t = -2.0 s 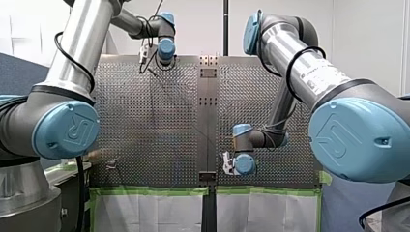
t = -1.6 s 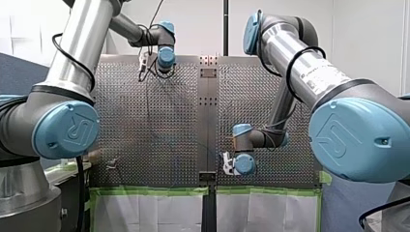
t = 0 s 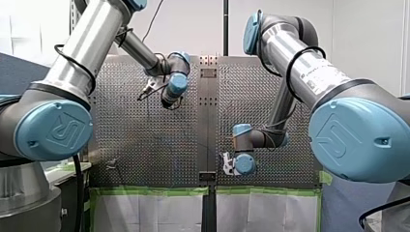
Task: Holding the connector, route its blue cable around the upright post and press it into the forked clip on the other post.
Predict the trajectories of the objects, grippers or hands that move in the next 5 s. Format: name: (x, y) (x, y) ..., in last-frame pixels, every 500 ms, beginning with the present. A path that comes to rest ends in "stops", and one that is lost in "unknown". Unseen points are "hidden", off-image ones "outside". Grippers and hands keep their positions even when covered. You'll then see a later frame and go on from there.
robot's left gripper: (167, 103) (168, 108) (174, 120) (173, 125) (174, 132) (181, 147) (188, 148) (192, 149) (192, 149) (193, 148) (191, 156)
robot's right gripper: (250, 164) (250, 164) (250, 164) (249, 165) (245, 167) (241, 167) (241, 167) (239, 167) (232, 166) stops

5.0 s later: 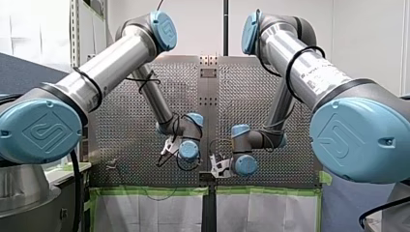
thin blue cable: (170, 179) (170, 179) (170, 179) (171, 179) (172, 179) (175, 177) (178, 177) (181, 175) (182, 175) (185, 173) (187, 172)
robot's left gripper: (191, 156) (192, 156) (193, 159) (195, 156) (197, 157) (199, 164) stops
robot's right gripper: (229, 166) (230, 166) (230, 166) (230, 166) (235, 166) (238, 166) (241, 167) (247, 163) (246, 163) (249, 162) (254, 160)

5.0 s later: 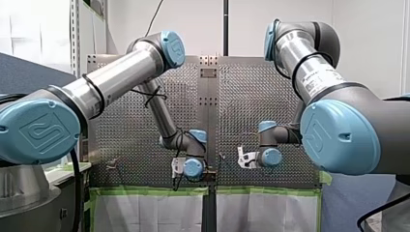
thin blue cable: (187, 172) (189, 169) (191, 167) (191, 166) (192, 165) (192, 164) stops
robot's left gripper: (202, 164) (205, 159) (205, 157) (202, 157) (206, 161) (214, 157) (220, 161) (222, 160) (221, 160) stops
robot's right gripper: (254, 160) (259, 159) stops

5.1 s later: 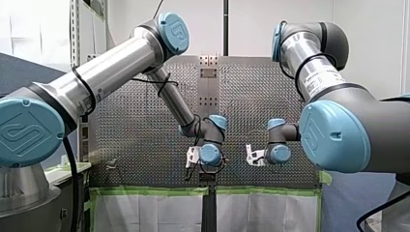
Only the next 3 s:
robot's left gripper: (218, 160) (218, 160) (214, 159) (212, 146) (207, 134) (201, 124) (193, 117)

